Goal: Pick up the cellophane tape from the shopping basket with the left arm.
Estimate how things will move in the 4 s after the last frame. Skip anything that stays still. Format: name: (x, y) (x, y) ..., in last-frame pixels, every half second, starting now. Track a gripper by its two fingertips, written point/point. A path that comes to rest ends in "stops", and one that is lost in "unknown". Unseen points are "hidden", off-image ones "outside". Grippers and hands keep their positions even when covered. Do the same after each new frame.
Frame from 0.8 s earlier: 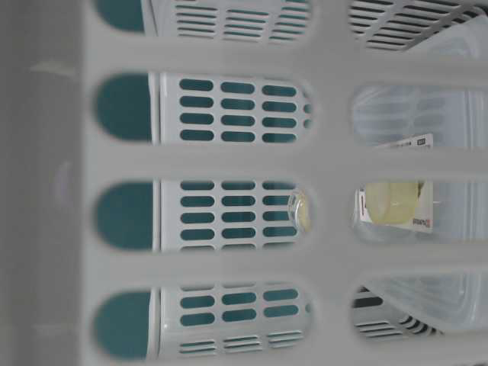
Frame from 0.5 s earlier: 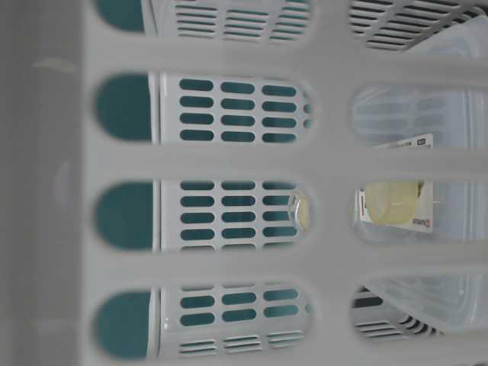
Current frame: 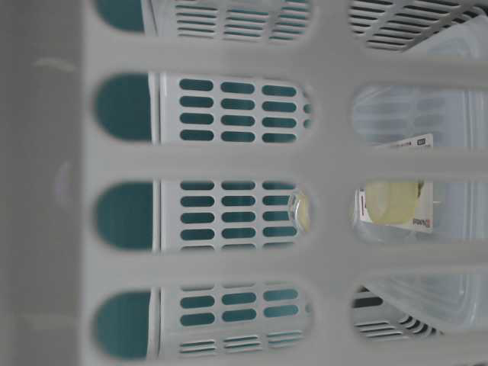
yellowish cellophane tape roll: (392, 197) (392, 197) (392, 197) (395, 197) (327, 187) (192, 171) (127, 173) (98, 174) (101, 176)
black robot gripper: outside outside (326, 200)/(305, 185) (419, 190)/(397, 179) (355, 182)/(340, 175) (242, 169)/(233, 165) outside outside outside

